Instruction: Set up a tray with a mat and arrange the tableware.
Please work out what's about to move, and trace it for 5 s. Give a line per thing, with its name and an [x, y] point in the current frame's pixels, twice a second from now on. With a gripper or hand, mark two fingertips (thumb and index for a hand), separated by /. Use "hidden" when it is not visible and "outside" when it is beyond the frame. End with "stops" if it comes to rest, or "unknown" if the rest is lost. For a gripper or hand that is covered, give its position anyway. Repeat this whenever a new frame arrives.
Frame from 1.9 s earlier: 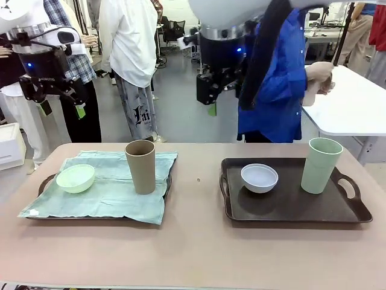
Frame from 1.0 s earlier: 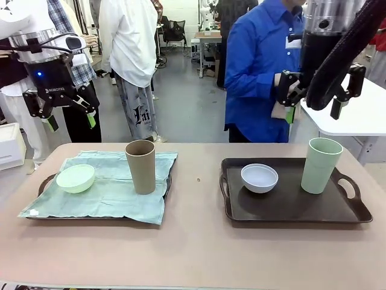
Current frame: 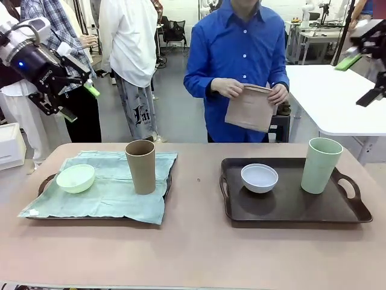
beige cloth mat: [251, 108] [259, 110] [264, 111] [267, 112] [266, 111] [263, 103] [263, 102] [264, 107] stops
hand on the left: [244, 86]/[242, 92] [248, 89]/[247, 95] [250, 90]/[251, 95] [252, 91]/[254, 95] [251, 90]/[253, 94] [244, 90]/[245, 95] [248, 86]/[249, 92] [261, 79]/[262, 87] [264, 77]/[265, 85] [260, 77]/[263, 85] [258, 79]/[262, 87]
hand on the right: [273, 89]/[268, 95] [284, 93]/[279, 97] [290, 94]/[285, 98] [295, 95]/[290, 99] [295, 94]/[289, 98] [288, 83]/[283, 87] [281, 77]/[278, 82] [273, 75]/[272, 83] [270, 77]/[271, 84] [268, 79]/[269, 85] [267, 79]/[268, 86]
robot's left gripper: [97, 96]/[76, 119] [73, 76]/[61, 108] [55, 80]/[47, 114] [38, 73]/[31, 108] [39, 75]/[32, 109] [39, 75]/[32, 109] [40, 76]/[33, 110] [88, 93]/[67, 118] [140, 99]/[114, 120] [164, 102]/[138, 122] [162, 102]/[135, 121]
robot's right gripper: [363, 102]/[343, 69] outside outside outside outside outside outside outside outside outside outside

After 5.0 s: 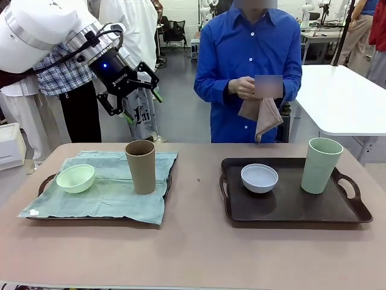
beige cloth mat: [263, 109] [262, 110] [268, 113] [267, 110] [264, 110] [261, 112] [253, 108] [247, 104] [252, 104] [259, 100] [250, 105]
hand on the left: [258, 79]/[262, 87] [257, 83]/[262, 90] [238, 85]/[240, 91] [216, 88]/[216, 93] [220, 83]/[222, 88] [232, 77]/[235, 82] [236, 59]/[239, 63] [247, 60]/[255, 65] [250, 57]/[256, 66] [246, 64]/[250, 70] [248, 66]/[252, 71]
hand on the right: [267, 79]/[268, 86] [265, 80]/[268, 86] [286, 84]/[289, 89] [308, 81]/[314, 86] [303, 92]/[307, 97] [291, 106]/[294, 112] [275, 121]/[280, 131] [252, 69]/[250, 75] [258, 65]/[253, 71] [271, 51]/[269, 57] [267, 61]/[265, 67]
robot's left gripper: [162, 102]/[135, 121] [205, 114]/[173, 123] [226, 129]/[195, 133] [233, 127]/[203, 131] [234, 130]/[204, 134] [249, 139]/[218, 142] [245, 160]/[216, 161] [250, 166]/[222, 166] [248, 167]/[219, 167] [251, 171]/[223, 168] [258, 176]/[230, 171]
robot's right gripper: outside outside outside outside outside [382, 149]/outside [363, 156]/outside [357, 152]/[382, 175] [358, 152]/[384, 175] [348, 153]/[368, 173] [341, 153]/[357, 172]

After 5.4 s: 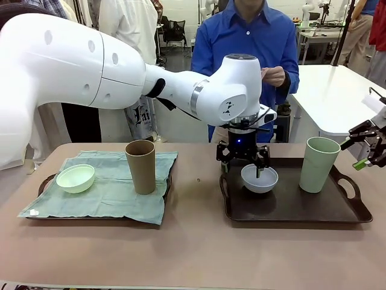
pale blue bowl: [259, 178] [259, 178] [259, 178] [259, 178] [259, 178] [260, 178] [263, 176] [263, 171] [268, 152] [279, 126] [278, 119]
tall green cup: [318, 164] [318, 164] [318, 164] [317, 165] [315, 167] [314, 168] [314, 168] [319, 159] [333, 137] [349, 112] [353, 109]
beige cloth mat: [242, 109] [248, 102] [249, 101] [246, 103] [243, 104] [247, 104] [255, 107] [259, 107] [264, 107] [272, 110] [279, 129]
hand on the left: [249, 68]/[253, 72] [250, 68]/[255, 72] [248, 71]/[253, 75] [244, 74]/[248, 78] [241, 75]/[245, 79] [239, 73]/[240, 78] [231, 71]/[234, 77] [217, 71]/[220, 77] [215, 73]/[217, 79] [223, 75]/[226, 82] [227, 105]/[227, 112]
hand on the right: [265, 69]/[262, 74] [265, 67]/[263, 71] [262, 70]/[261, 74] [257, 72]/[256, 77] [254, 73]/[253, 79] [266, 71]/[264, 77] [294, 70]/[290, 77] [317, 71]/[311, 79] [327, 69]/[320, 79] [335, 66]/[327, 76] [350, 95]/[343, 104]
robot's left gripper: [258, 176]/[230, 171] [261, 181]/[234, 177] [262, 178]/[235, 173] [262, 181]/[235, 177] [256, 179]/[240, 177] [252, 178]/[243, 176] [249, 176]/[247, 175] [248, 173]/[247, 173] [250, 146]/[249, 146] [261, 124]/[260, 124] [254, 111]/[253, 111]
robot's right gripper: [341, 149]/[354, 167] [324, 148]/[336, 166] [318, 153]/[330, 169] [312, 158]/[325, 174] [311, 163]/[320, 175] [309, 166]/[315, 173] [310, 170]/[312, 172] [311, 159]/[323, 173] [334, 112]/[351, 129] [343, 100]/[362, 119] [342, 108]/[361, 125]

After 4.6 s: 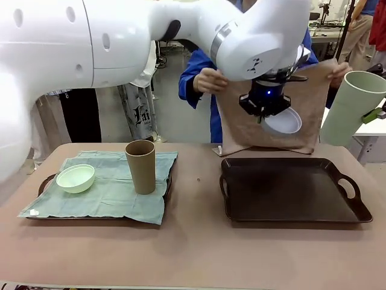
pale blue bowl: [281, 120] [277, 118] [273, 116] [270, 115] [270, 115] [270, 115] [270, 115] [270, 115] [270, 115] [270, 120] [266, 142]
tall green cup: [353, 108] [353, 109] [352, 111] [352, 112] [352, 112] [352, 112] [352, 112] [352, 112] [352, 112] [351, 116] [343, 135]
beige cloth mat: [273, 111] [280, 134] [287, 157] [291, 175] [293, 186] [295, 196] stops
hand on the left: [224, 76]/[227, 83] [228, 112]/[227, 120] [231, 149]/[227, 157] [231, 169]/[226, 176] [226, 163]/[223, 169] [221, 157]/[220, 163] [220, 153]/[218, 159] [222, 148]/[220, 152] [227, 134]/[224, 138] [213, 142]/[208, 147] [220, 141]/[216, 146]
hand on the right: [337, 66]/[329, 75] [353, 102]/[346, 112] [369, 139]/[364, 148] [371, 160]/[367, 168] [351, 156]/[351, 163] [332, 153]/[335, 158] [324, 151]/[326, 155] [313, 146]/[311, 150] [267, 134]/[270, 137] [282, 141]/[286, 146] [289, 141]/[292, 146]
robot's left gripper: [262, 120]/[260, 120] [252, 112]/[250, 112] [250, 115]/[248, 115] [250, 114]/[249, 114] [250, 114]/[249, 114] [250, 114]/[249, 114] [250, 114]/[249, 114] [250, 114]/[249, 114] [250, 114]/[249, 114] [251, 118]/[249, 118] [251, 146]/[250, 146]
robot's right gripper: [343, 102]/[362, 120] [342, 107]/[361, 124] [343, 106]/[362, 123] [343, 106]/[362, 123] [343, 106]/[362, 123] [343, 106]/[362, 123] [343, 106]/[362, 123] [343, 106]/[362, 123] [343, 106]/[362, 123] [343, 110]/[362, 127] [333, 136]/[353, 150]

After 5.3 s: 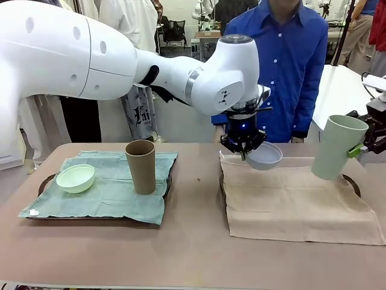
pale blue bowl: [263, 155] [260, 163] [261, 168] [261, 171] stops
tall green cup: [338, 146] [328, 159] [323, 163] stops
hand on the left: [224, 141]/[220, 146] [217, 141]/[213, 147] [208, 142]/[204, 147] [203, 142]/[200, 147] [201, 141]/[198, 147] [202, 141]/[199, 147] [204, 141]/[200, 147] [206, 141]/[202, 147] stops
hand on the right: [293, 141]/[296, 147] [285, 142]/[288, 147] [276, 141]/[279, 146] [271, 140]/[274, 146] [270, 140]/[273, 146] [270, 140]/[273, 146] [272, 140]/[275, 146] stops
robot's left gripper: [246, 158]/[245, 158] [242, 168]/[241, 168] [244, 170]/[243, 170] [250, 173]/[242, 174] [251, 173]/[239, 174] [256, 160]/[231, 161] [250, 136]/[220, 136] [239, 113]/[206, 109] [237, 99]/[203, 95] [236, 103]/[202, 98] [189, 77]/[156, 77]
robot's right gripper: [328, 141]/[348, 155] [319, 155]/[336, 168] [314, 158]/[330, 171] [313, 156]/[329, 171] [318, 151]/[332, 166] [339, 141]/[347, 152] [370, 134]/[369, 141] outside/[377, 124] outside/[375, 110] outside/[373, 118] outside

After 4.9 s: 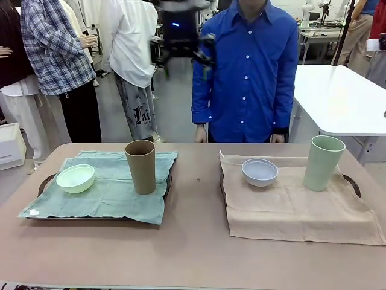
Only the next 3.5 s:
hand on the left: [206, 141]/[202, 147] [212, 141]/[208, 145] [217, 140]/[214, 144] [221, 139]/[218, 143] [219, 139]/[216, 143] [210, 141]/[206, 145] [199, 141]/[196, 146] [189, 141]/[186, 147]
hand on the right: [272, 140]/[275, 146] [278, 141]/[281, 146] [284, 142]/[287, 147] [289, 143]/[292, 147] [288, 143]/[291, 148] [276, 142]/[280, 147] [266, 142]/[270, 147] [257, 141]/[261, 146]
robot's left gripper: [205, 80]/[171, 80] [140, 76]/[107, 82] [98, 79]/[73, 101] [85, 74]/[69, 106] [94, 72]/[79, 106] [92, 72]/[77, 106] [47, 73]/[35, 112] [25, 65]/[12, 106]

